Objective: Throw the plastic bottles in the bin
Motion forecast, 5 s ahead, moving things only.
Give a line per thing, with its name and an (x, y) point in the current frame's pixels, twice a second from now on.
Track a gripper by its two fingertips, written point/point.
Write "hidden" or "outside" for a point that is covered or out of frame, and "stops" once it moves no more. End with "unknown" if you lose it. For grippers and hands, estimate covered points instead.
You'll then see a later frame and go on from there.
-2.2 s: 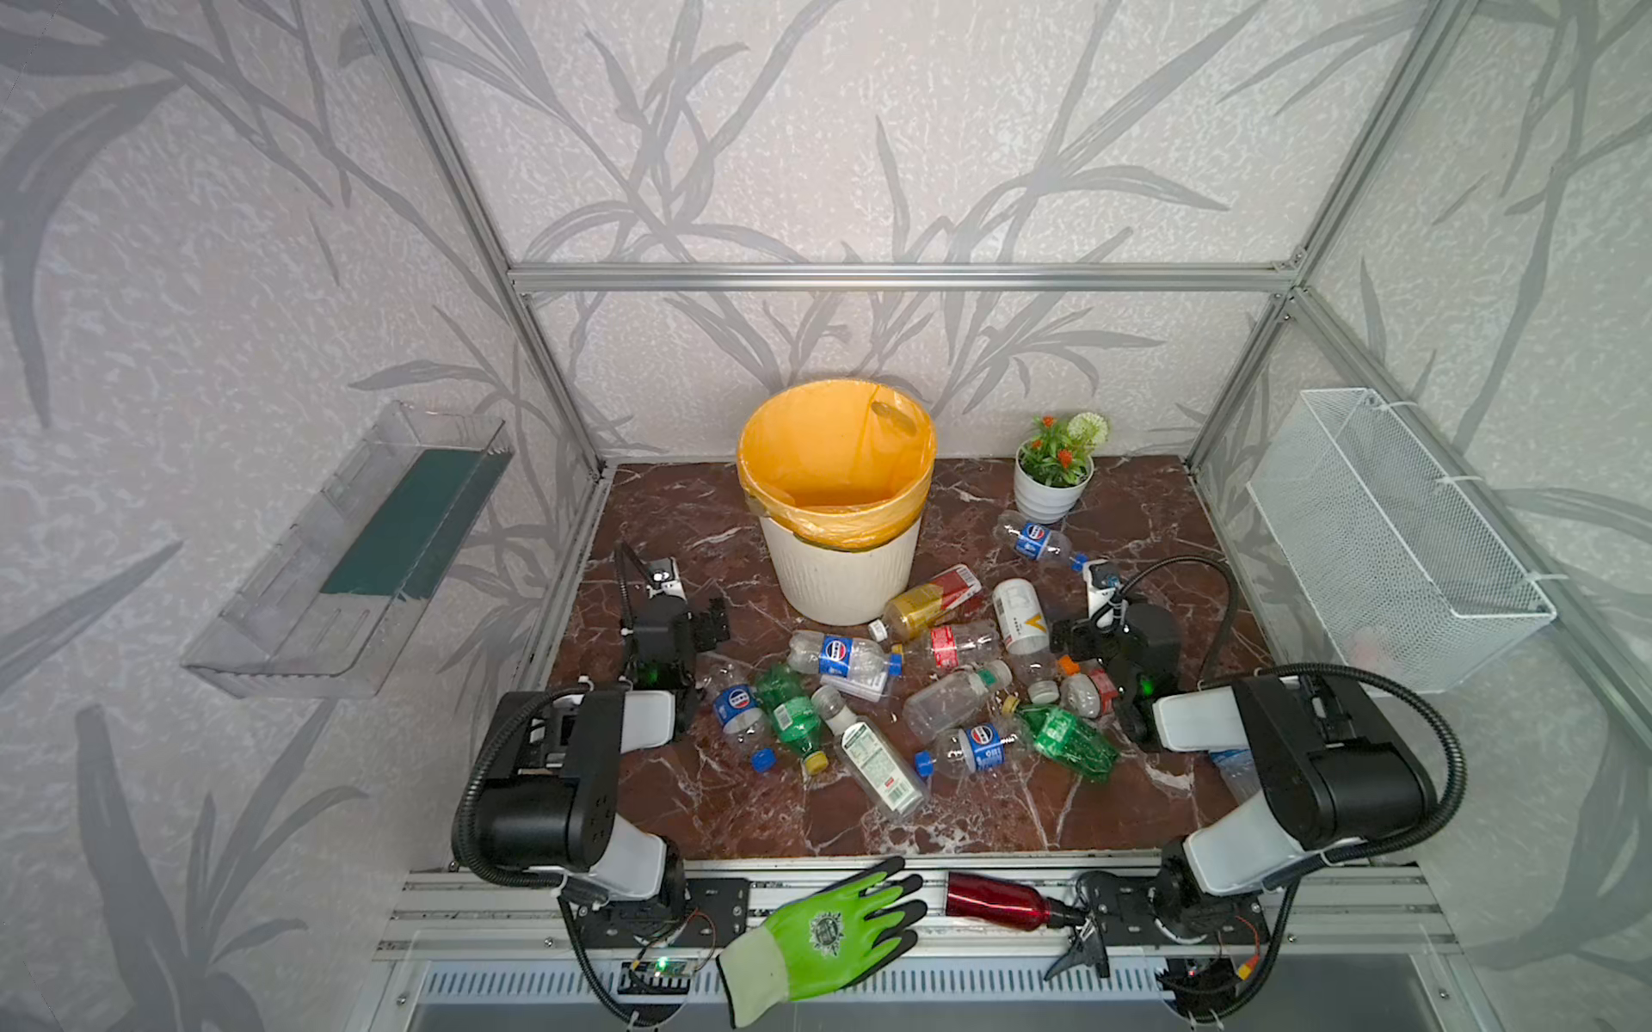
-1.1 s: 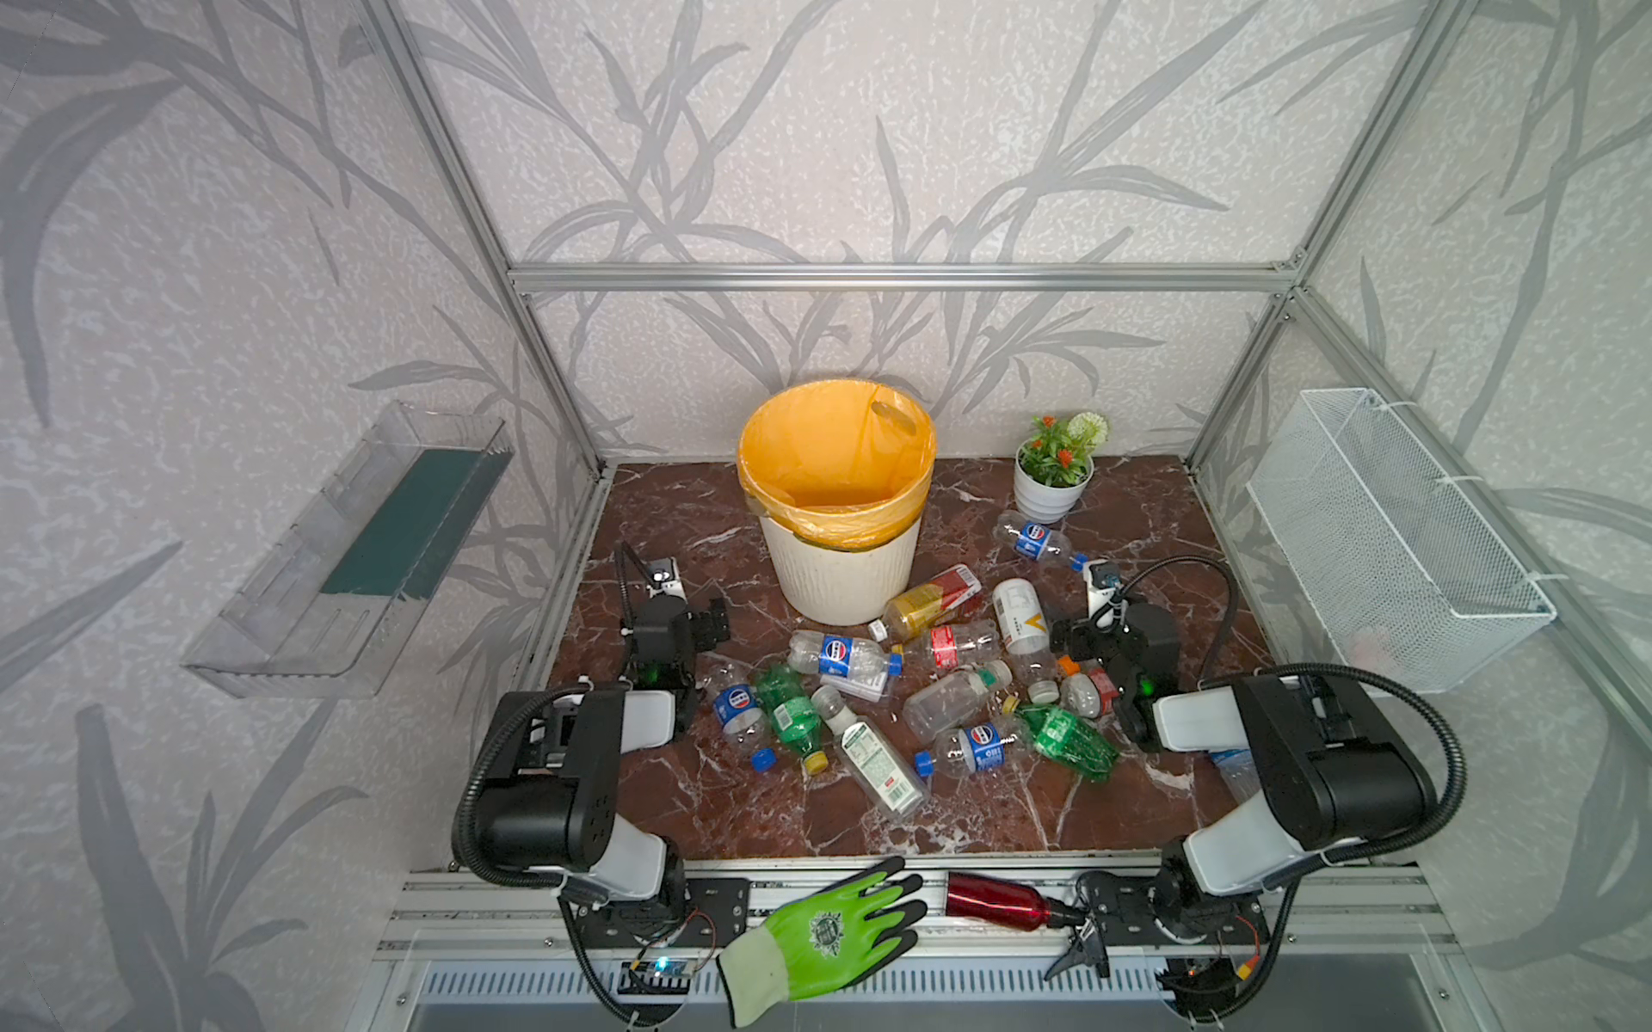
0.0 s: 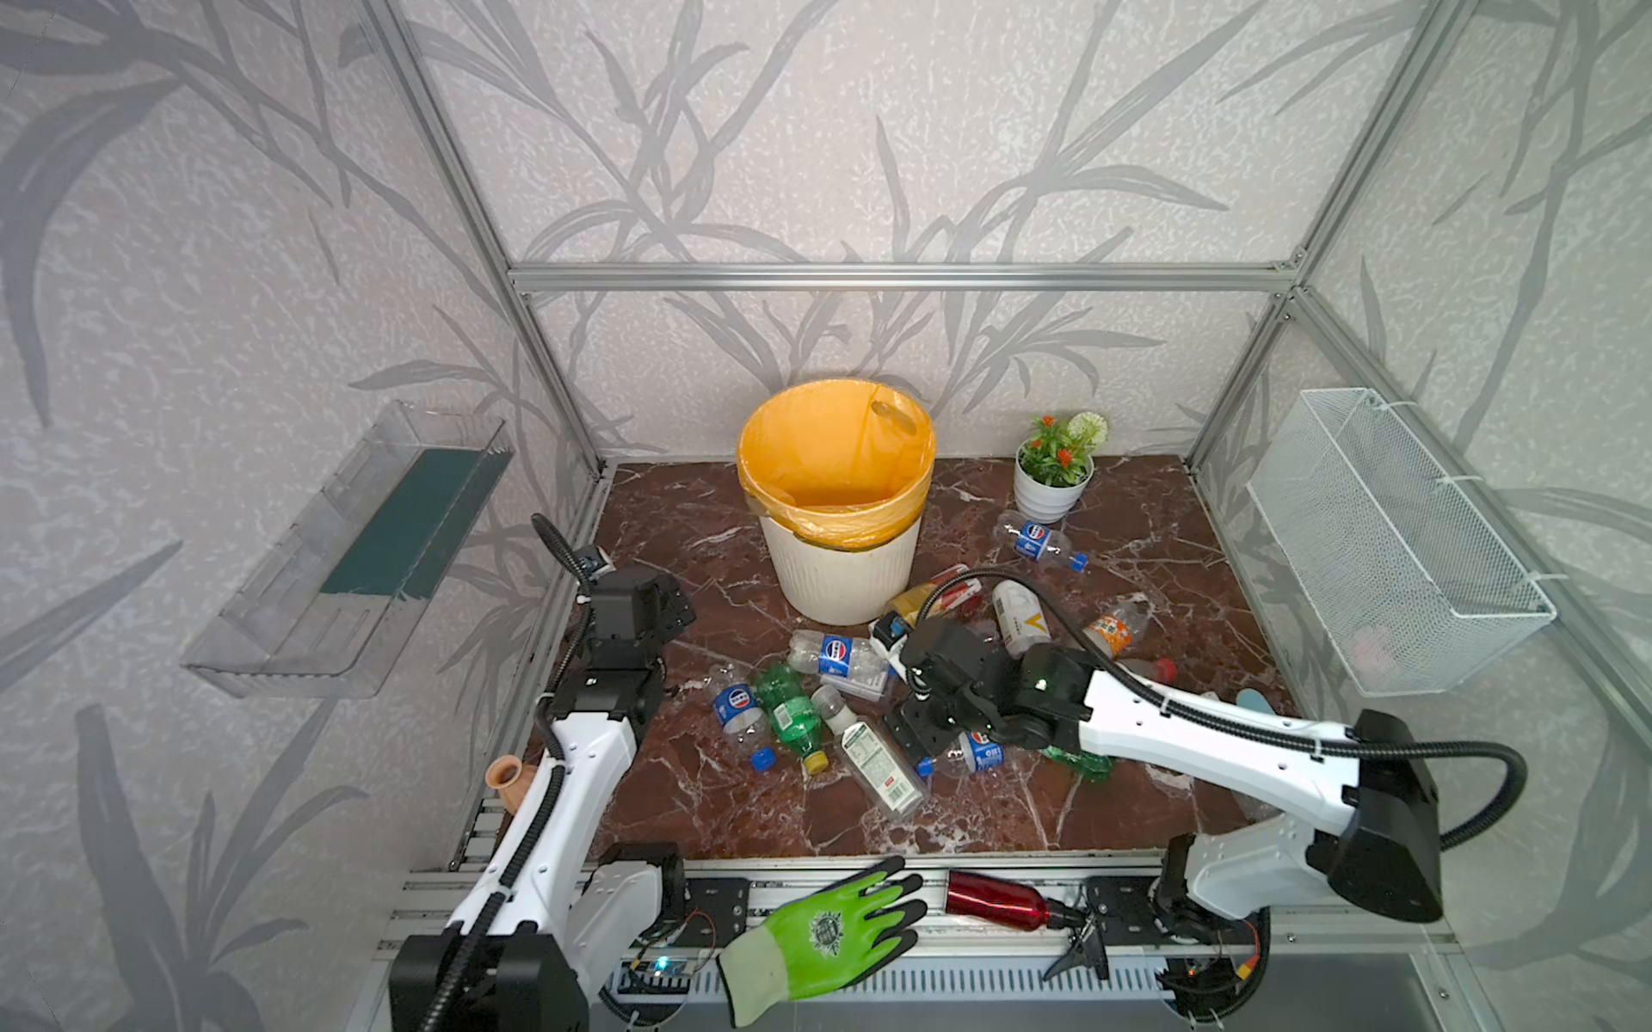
square clear bottle with green-white label: (870, 753) (870, 753) (870, 753) (868, 745) (879, 710) (926, 544) (924, 361) hidden hidden hidden hidden
robot's left gripper: (597, 621)/(662, 586) (583, 644)/(650, 604) (582, 645)/(648, 604) (582, 647)/(648, 605) (584, 652)/(649, 608) (593, 652)/(657, 609) (607, 658)/(671, 616) (622, 662)/(689, 624) (657, 678)/(724, 640) (718, 681)/(780, 642) (782, 685)/(829, 634)
robot's right gripper: (882, 728)/(926, 685) (857, 783)/(897, 732) (858, 792)/(892, 745) (865, 788)/(890, 751) (857, 748)/(884, 717) (940, 584)/(978, 552) (819, 414)/(872, 385) (866, 434)/(933, 400) (1005, 522)/(1072, 512) (1003, 585)/(1063, 575) (1010, 586)/(1070, 578)

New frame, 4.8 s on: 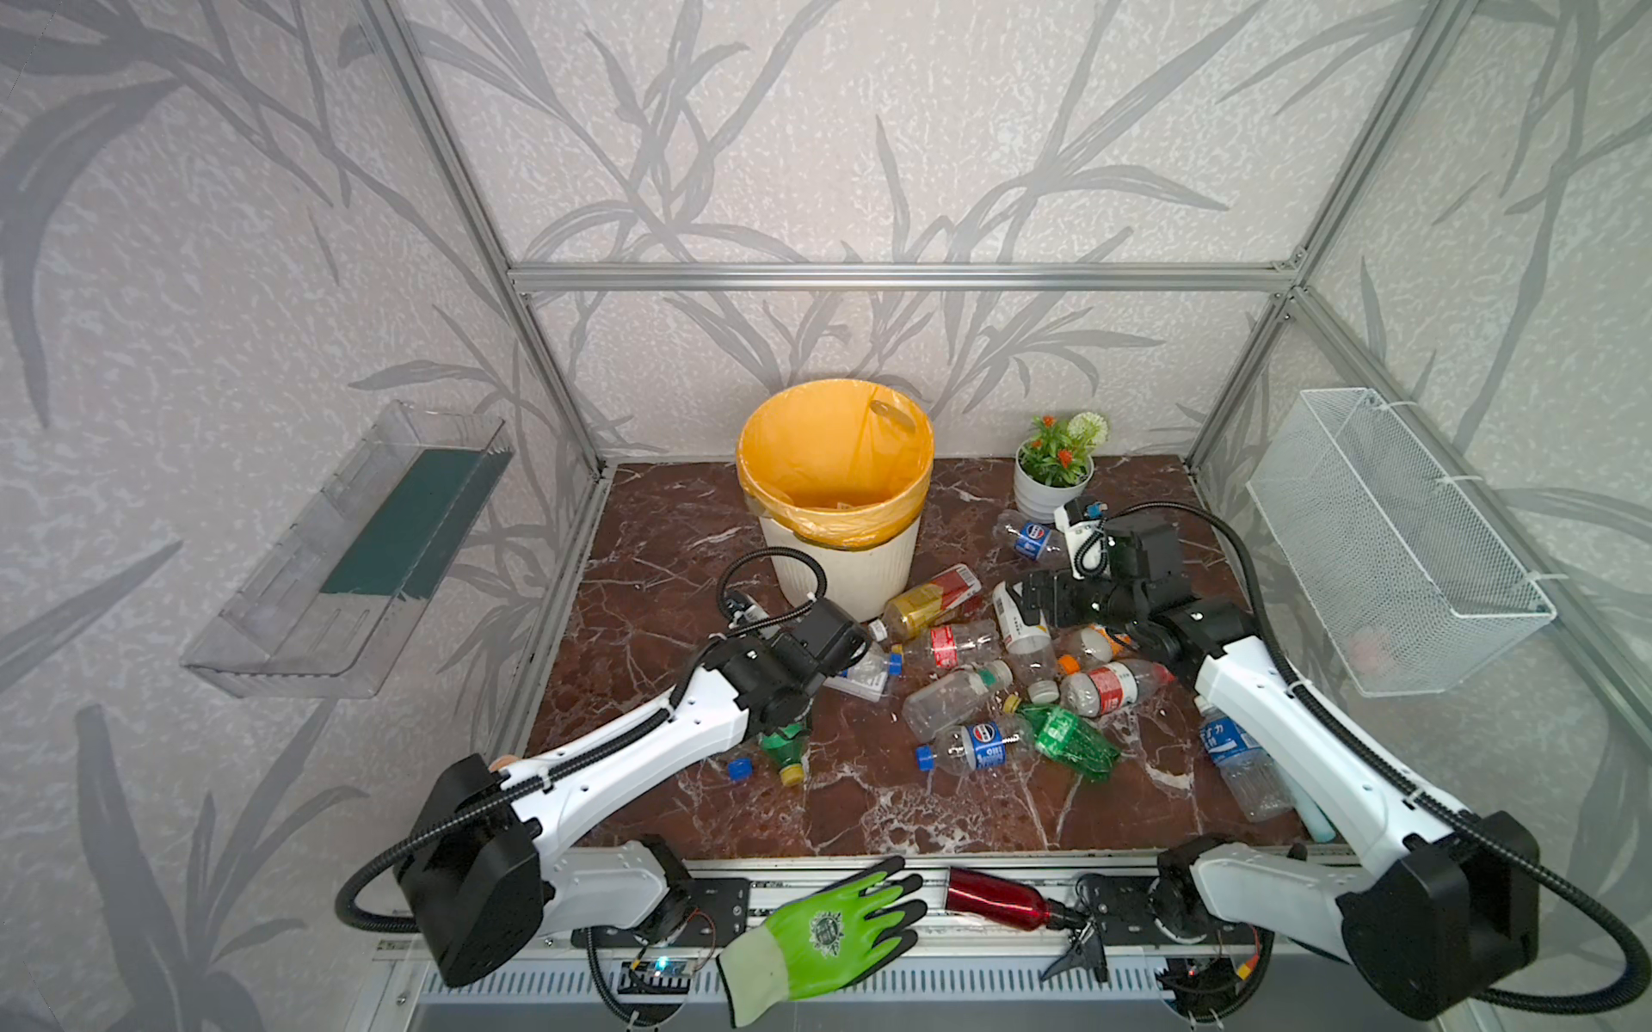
clear bottle with blue label: (842, 658) (842, 658) (842, 658) (842, 658) (836, 665) (809, 654) (757, 606) (691, 458) (733, 356) hidden hidden
robot's left gripper: (766, 681)/(821, 635) (803, 684)/(844, 629) (817, 683)/(851, 631) (816, 683)/(846, 634) (821, 681)/(842, 646) (802, 666)/(820, 633) (762, 634)/(781, 609) (685, 470)/(719, 453) (790, 400)/(853, 391) (752, 413)/(833, 402) (818, 508)/(895, 518)
robot's right gripper: (1007, 585)/(1067, 576) (1018, 600)/(1078, 593) (1025, 599)/(1085, 593) (1025, 604)/(1085, 598) (1027, 603)/(1087, 598) (1031, 600)/(1092, 594) (1030, 598)/(1091, 593) (1033, 595)/(1095, 591) (1045, 591)/(1109, 587) (1056, 595)/(1124, 592) (1060, 640)/(1126, 645)

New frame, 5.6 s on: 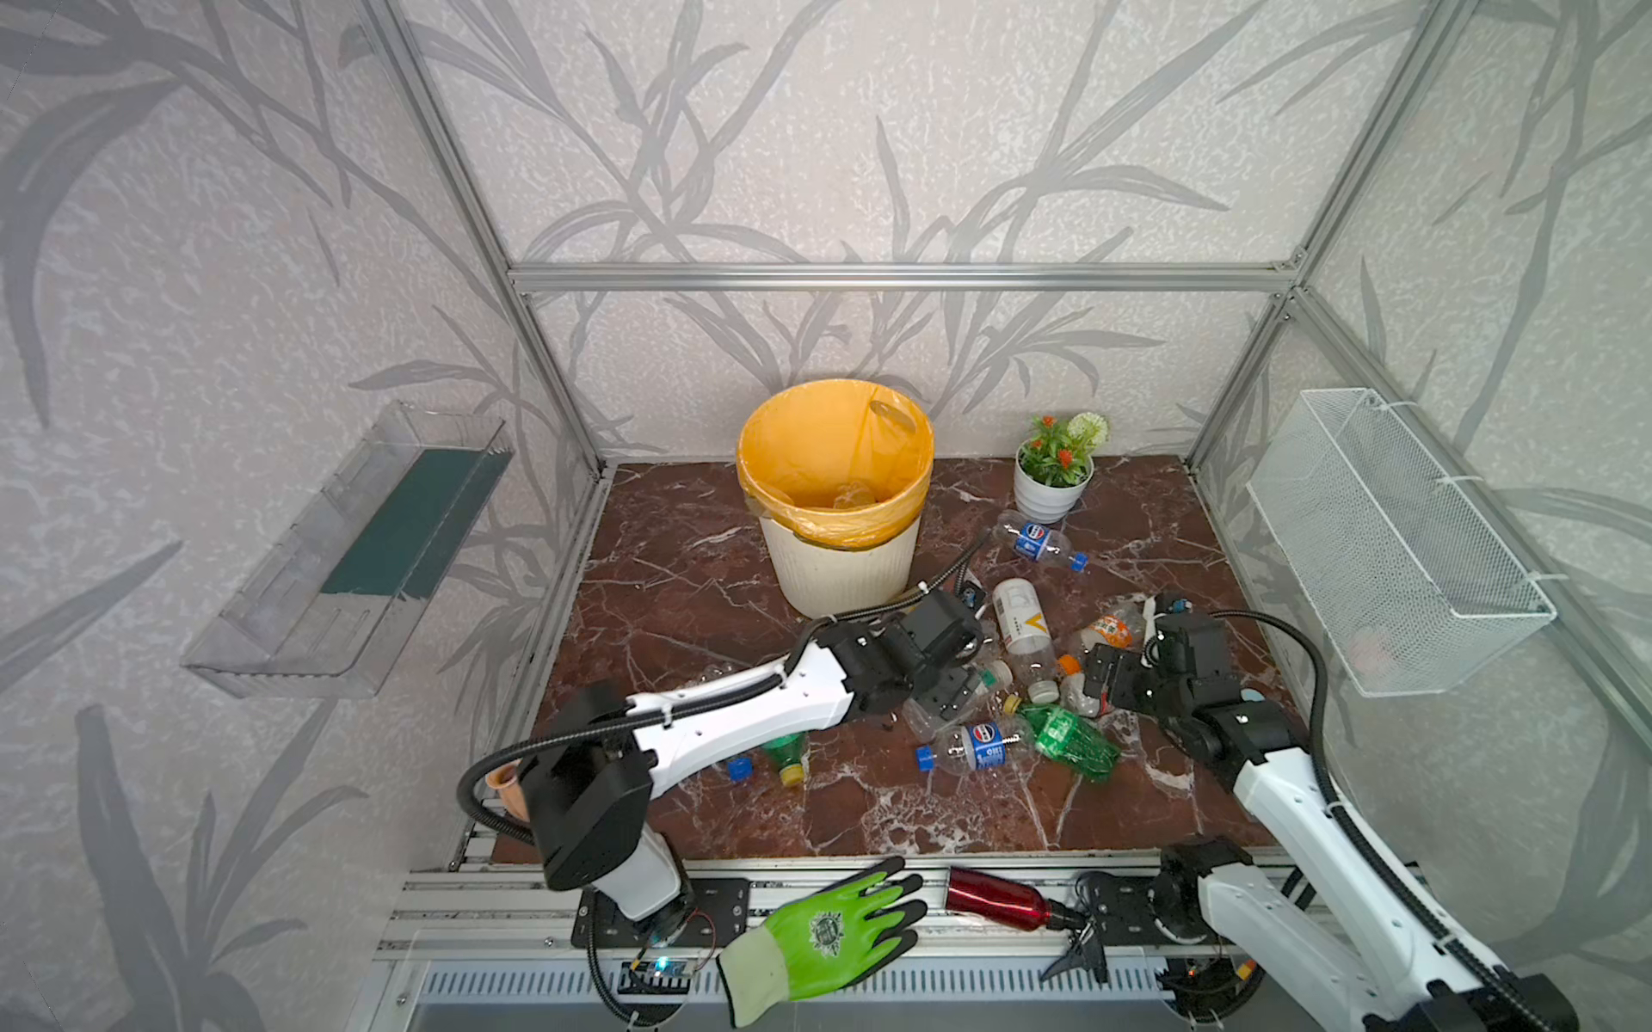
clear bottle with green neck band: (953, 699) (953, 699) (953, 699) (954, 698) (964, 683) (966, 590) (867, 480) (857, 459) hidden hidden hidden
robot's left gripper: (916, 639)/(963, 679) (946, 664)/(980, 706) (938, 679)/(968, 720) (935, 687)/(961, 725) (942, 687)/(963, 716) (941, 590)/(972, 622) (807, 444)/(857, 467) (805, 427)/(878, 449) (750, 466)/(832, 487) (708, 555)/(788, 555) (666, 586)/(742, 568)
robot's right gripper: (1085, 660)/(1153, 676) (1085, 660)/(1152, 677) (1083, 661)/(1149, 678) (1082, 661)/(1148, 678) (1080, 657)/(1146, 672) (1082, 642)/(1147, 657) (1080, 636)/(1144, 651) (1079, 630)/(1143, 645) (1077, 632)/(1141, 649) (1065, 620)/(1120, 634) (1017, 629)/(1066, 629)

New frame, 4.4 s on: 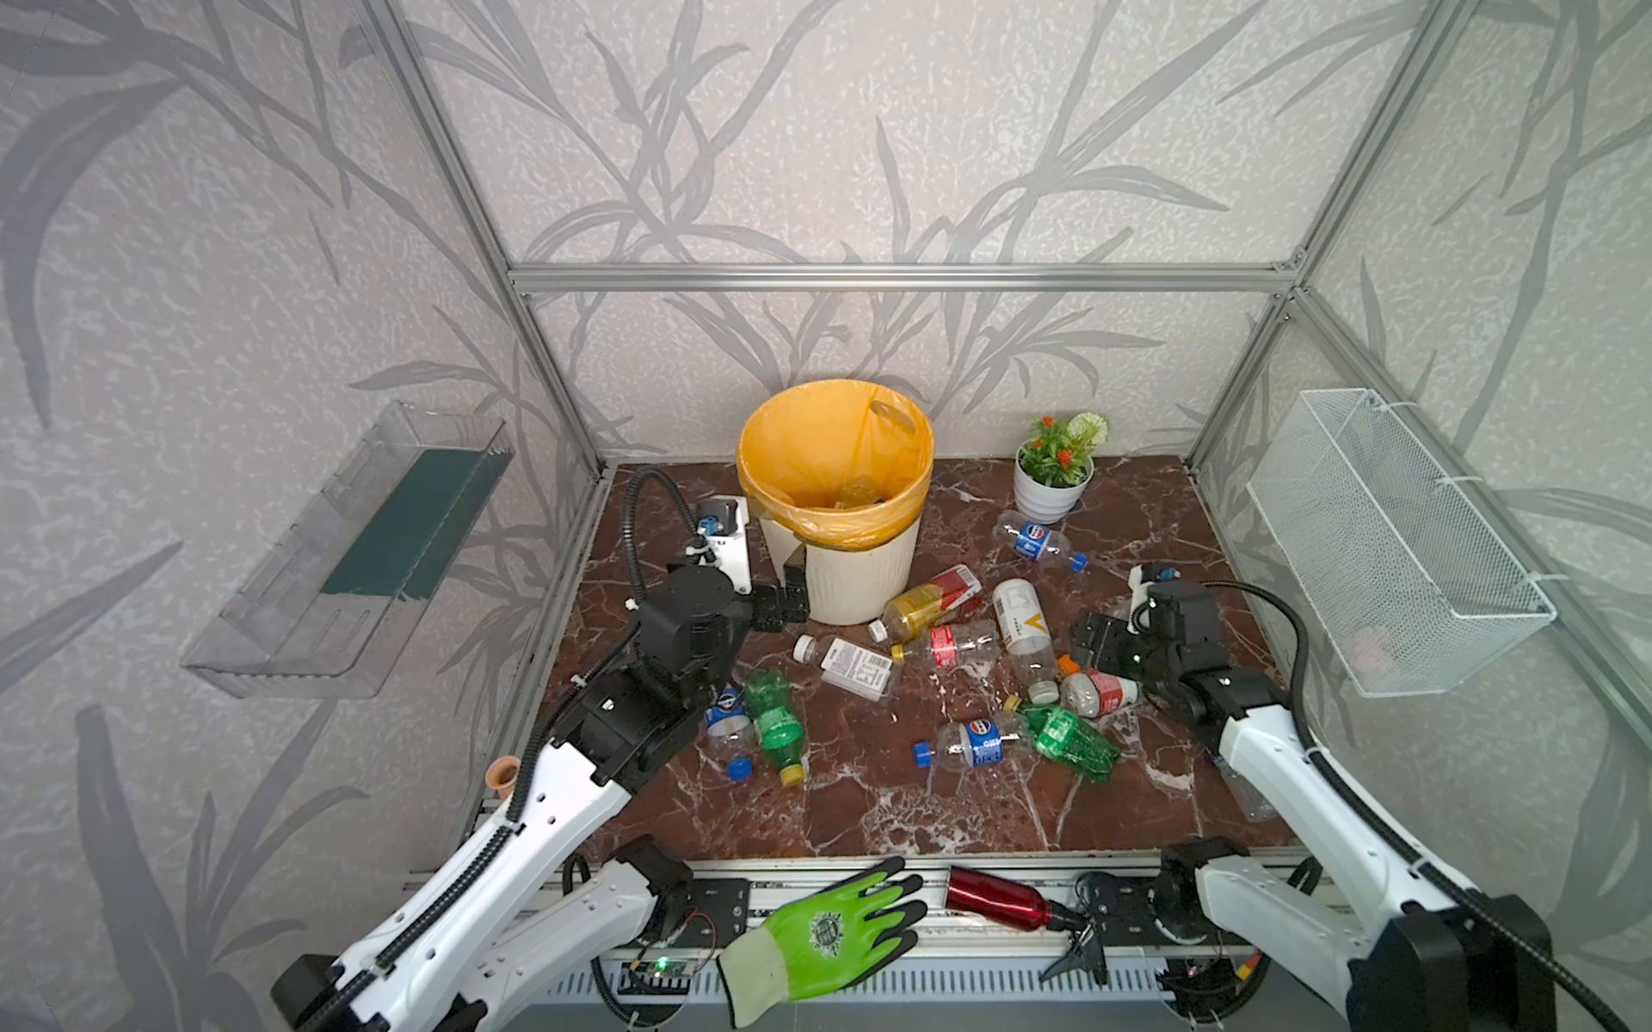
bottle with white and yellow label: (1025, 637) (1025, 637) (1025, 637) (1025, 637) (1032, 594) (1105, 447) (981, 388) (826, 498) stops
robot's left gripper: (724, 541)/(803, 547) (671, 581)/(748, 565) (665, 589)/(740, 570) (664, 591)/(739, 572) (659, 596)/(734, 574) (632, 648)/(696, 608) (640, 670)/(702, 628) (640, 671)/(703, 631) (654, 670)/(714, 634) (684, 661)/(746, 636) (661, 666)/(725, 631)
robot's right gripper: (1069, 626)/(1126, 643) (1019, 625)/(1068, 626) (1007, 644)/(1056, 639) (1002, 651)/(1049, 646) (1007, 611)/(1046, 608) (1066, 461)/(1105, 457) (885, 365)/(930, 354) (940, 397)/(1008, 378) (1034, 554)/(1095, 563) (1029, 598)/(1082, 613) (889, 642)/(937, 617)

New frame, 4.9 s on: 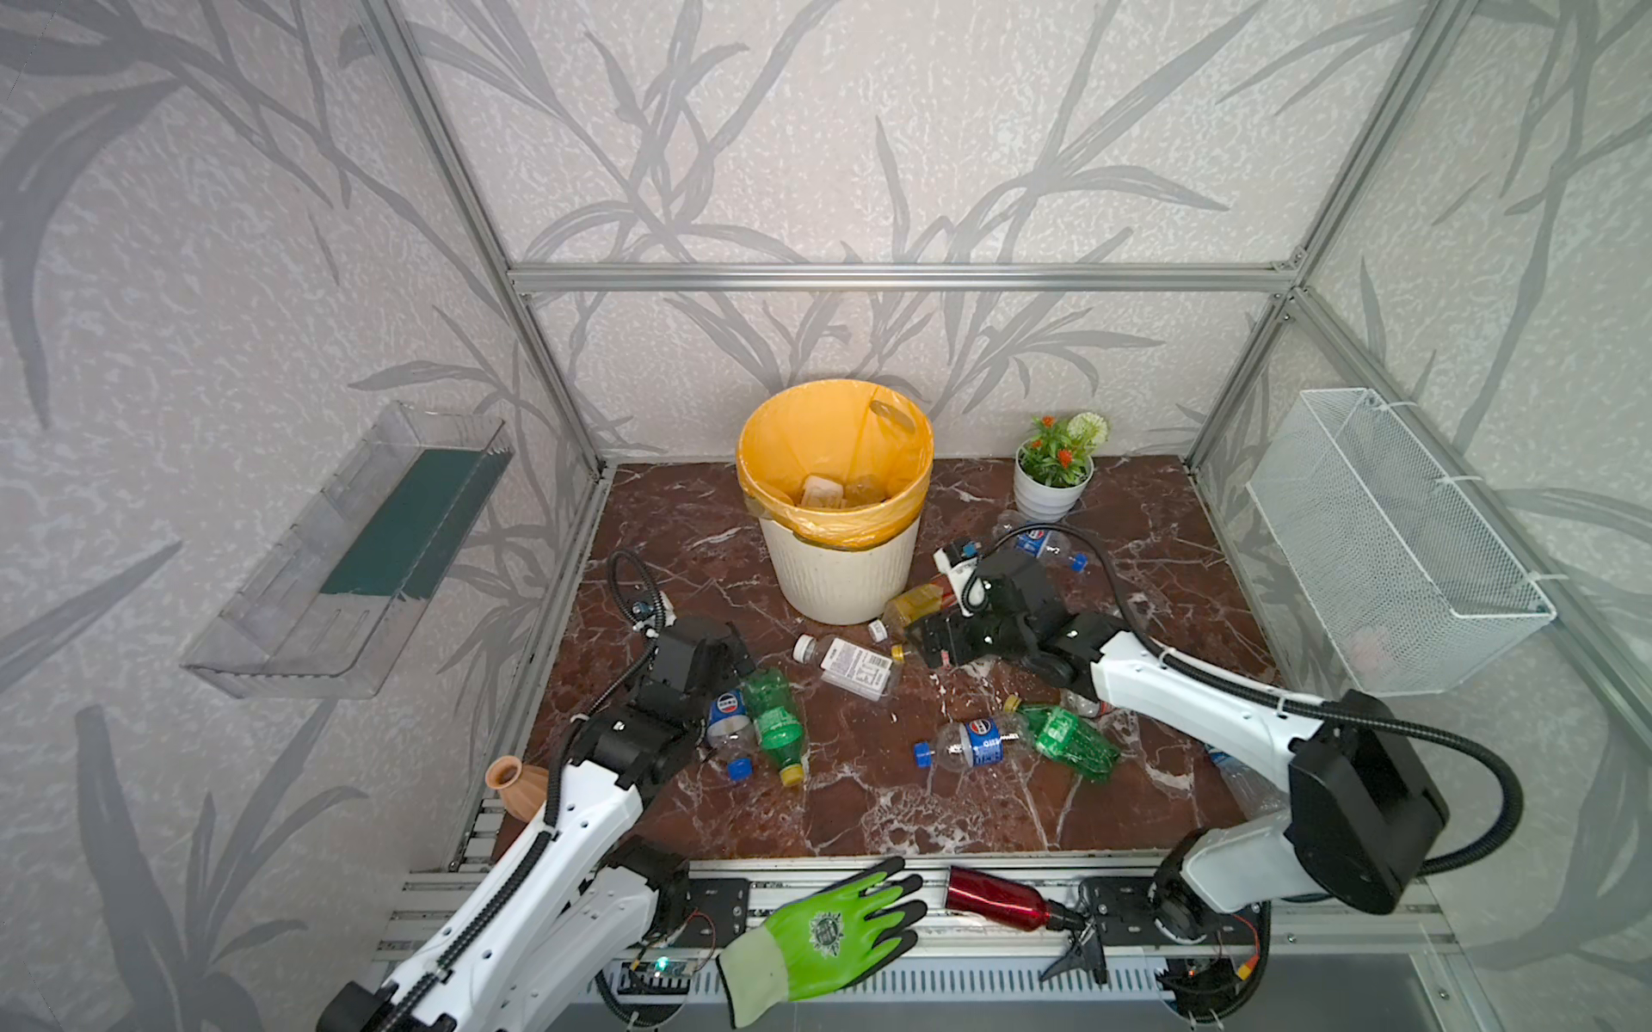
small bottle with white label and cap: (849, 668) (849, 668) (849, 668) (849, 668) (858, 661) (955, 582) (950, 437) (808, 489) (810, 505) stops
robot's left gripper: (664, 666)/(729, 632) (647, 673)/(711, 634) (641, 680)/(705, 641) (639, 684)/(703, 644) (636, 687)/(700, 646) (632, 686)/(694, 643) (636, 687)/(698, 643) (636, 686)/(699, 645) (646, 671)/(712, 637) (722, 628)/(799, 633) (831, 614)/(896, 653)
robot's right gripper: (905, 633)/(955, 612) (846, 690)/(886, 647) (845, 708)/(879, 661) (846, 698)/(873, 660) (856, 704)/(881, 671) (908, 631)/(940, 587) (902, 434)/(950, 397) (866, 437)/(932, 395) (984, 532)/(1050, 518) (1084, 594)/(1149, 614) (1118, 650)/(1173, 694)

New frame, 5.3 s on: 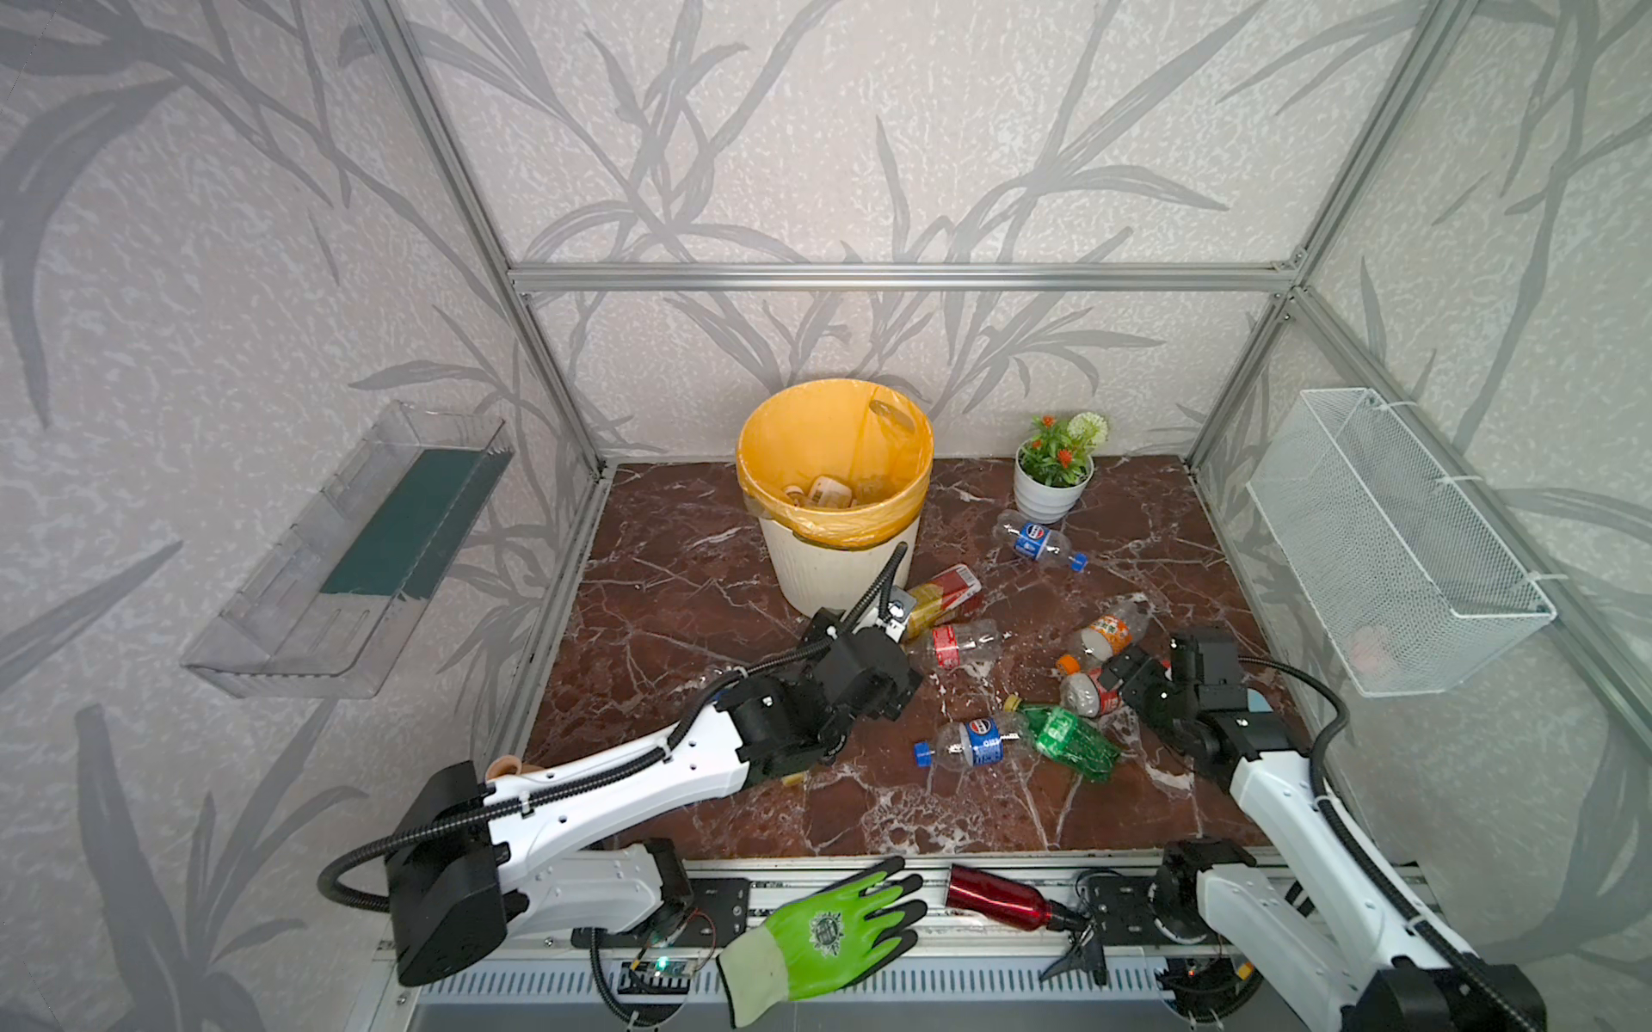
clear bottle with red cap and label: (1115, 686) (1119, 688) (1126, 691) (1138, 670) (1107, 534) (949, 431) (840, 472) (842, 503) stops
robot's left gripper: (845, 615)/(907, 657) (839, 612)/(902, 654) (837, 611)/(901, 653) (835, 610)/(899, 650) (744, 622)/(821, 629) (643, 671)/(718, 644) (643, 684)/(718, 657) (676, 701)/(747, 680) (733, 710)/(792, 693) (750, 715)/(803, 700) (761, 714)/(813, 700)
robot's right gripper: (1107, 665)/(1156, 711) (1090, 666)/(1132, 710) (1090, 674)/(1123, 715) (1111, 670)/(1136, 698) (1126, 534)/(1149, 549) (874, 411)/(914, 411) (934, 428)/(998, 418) (1041, 577)/(1100, 592) (1056, 594)/(1109, 619) stops

